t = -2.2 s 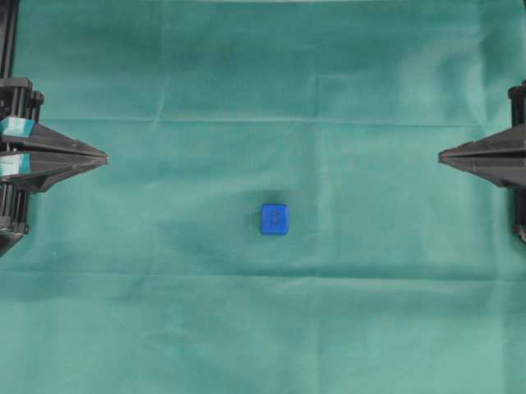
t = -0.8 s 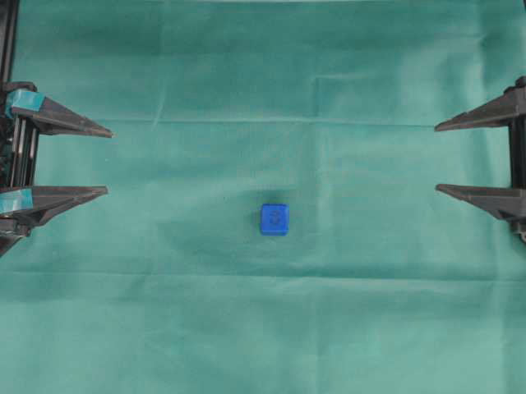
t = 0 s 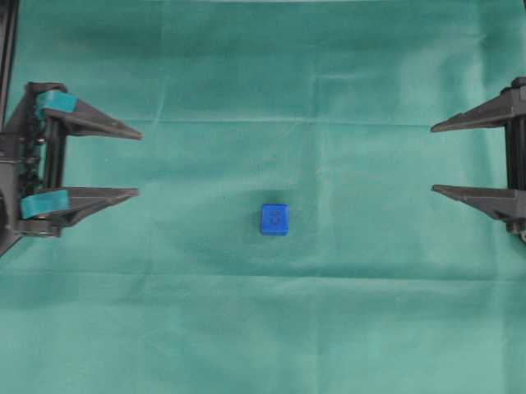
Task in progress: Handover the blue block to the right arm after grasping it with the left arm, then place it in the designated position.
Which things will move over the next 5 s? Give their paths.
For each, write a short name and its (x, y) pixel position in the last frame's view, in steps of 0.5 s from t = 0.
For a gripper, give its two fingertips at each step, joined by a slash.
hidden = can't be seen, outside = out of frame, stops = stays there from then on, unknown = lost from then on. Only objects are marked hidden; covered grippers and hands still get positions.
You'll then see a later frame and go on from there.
robot's left gripper: (144, 125)/(137, 202) (219, 126)/(215, 204) (275, 126)/(273, 204) (281, 133)/(280, 209) (290, 158)/(290, 229) (282, 166)/(283, 234) (284, 166)/(285, 234) (284, 166)/(284, 234) (286, 168)/(287, 235) (290, 184)/(291, 246) (293, 194)/(294, 252)
robot's right gripper: (443, 198)/(435, 123) (442, 198)/(433, 123) (441, 197)/(433, 122) (441, 198)/(433, 123) (439, 198)/(431, 123) (437, 199)/(429, 124) (436, 199)/(428, 125) (436, 199)/(428, 125) (435, 199)/(427, 125) (433, 200)/(425, 126) (430, 200)/(423, 127)

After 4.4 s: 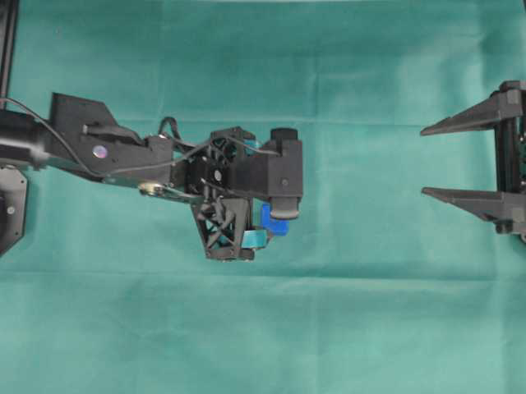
blue block: (275, 219) (275, 219) (274, 220) (273, 222) (275, 220) (276, 216) (272, 206) (269, 186) (266, 165) stops
robot's left gripper: (289, 182)/(290, 245) (292, 193)/(293, 251) (295, 202)/(296, 257) (291, 216)/(292, 242) (292, 213)/(293, 238) (297, 206)/(298, 233) (292, 193)/(292, 223) (290, 170)/(289, 206) (286, 144)/(287, 181) stops

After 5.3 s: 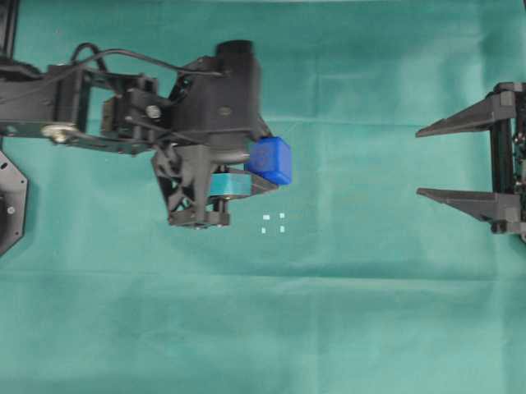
blue block: (268, 161) (250, 155) (239, 151) stops
robot's left gripper: (288, 144)/(288, 181) (261, 134)/(261, 172) (258, 133)/(258, 172) stops
robot's right gripper: (427, 201)/(420, 128) (428, 201)/(421, 126) (428, 201)/(421, 126) (429, 206)/(422, 127) (424, 200)/(428, 130) (418, 190)/(428, 142) (417, 190)/(426, 144) (416, 190)/(425, 144) (396, 192)/(399, 146) (326, 204)/(318, 163) (253, 200)/(233, 160)

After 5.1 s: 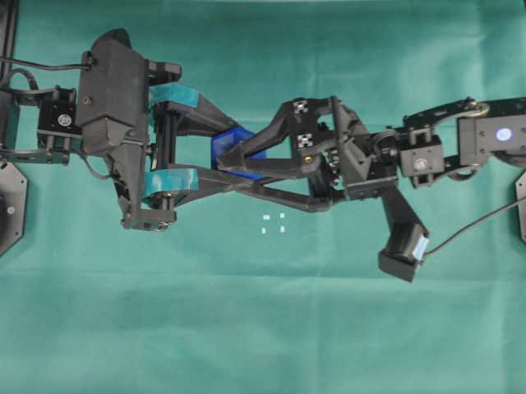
blue block: (238, 153) (238, 153) (238, 151) (238, 150) (240, 149) (246, 147) (252, 145) (269, 142) (287, 138) (300, 138) (306, 146)
robot's left gripper: (258, 137)/(258, 174) (257, 137)/(257, 174) (257, 137)/(257, 174) (257, 137)/(257, 174) (258, 121)/(257, 201) (258, 122)/(257, 202) (241, 122)/(239, 202) (223, 123)/(221, 202) stops
robot's right gripper: (244, 199)/(222, 160) (239, 195)/(216, 157) (237, 180)/(220, 154) (237, 180)/(220, 154) (237, 179)/(220, 152) (237, 178)/(220, 152) (258, 174)/(243, 148) (297, 166)/(285, 139) (300, 165)/(289, 139) (300, 166)/(289, 137) (300, 177)/(293, 129)

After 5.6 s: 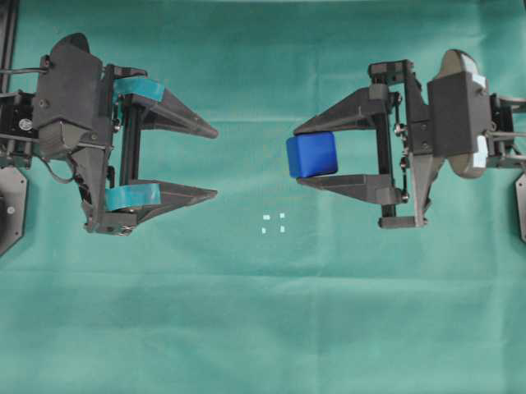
blue block: (312, 154) (313, 156) (314, 157) (314, 157) (326, 163) (338, 170) (340, 171) (331, 177) (310, 189) (288, 201) (276, 212)
robot's right gripper: (304, 183)/(302, 136) (305, 184)/(303, 137) (306, 185)/(304, 138) (306, 185)/(303, 138) (308, 187)/(306, 140) (327, 197)/(326, 154) (330, 198)/(329, 156) (320, 202)/(320, 161) (298, 215)/(299, 177) (277, 226)/(278, 191) (263, 236)/(265, 204)

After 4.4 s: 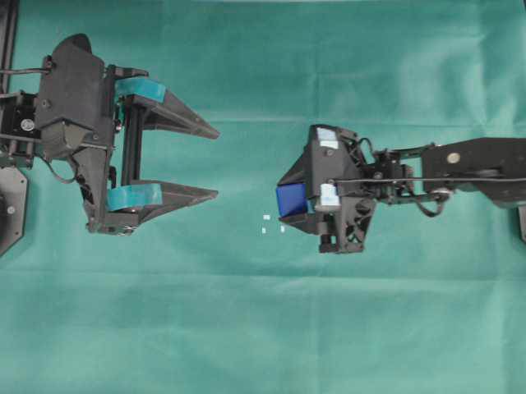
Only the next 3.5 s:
blue block: (293, 199) (278, 209) (272, 216) (270, 217) (270, 218) (275, 218) stops
robot's right gripper: (281, 224)/(282, 188) (266, 232)/(267, 200) (260, 240)/(262, 208) (260, 240)/(262, 208) (260, 241)/(262, 209) (257, 251)/(260, 202) (257, 250)/(259, 199) (271, 235)/(270, 175)

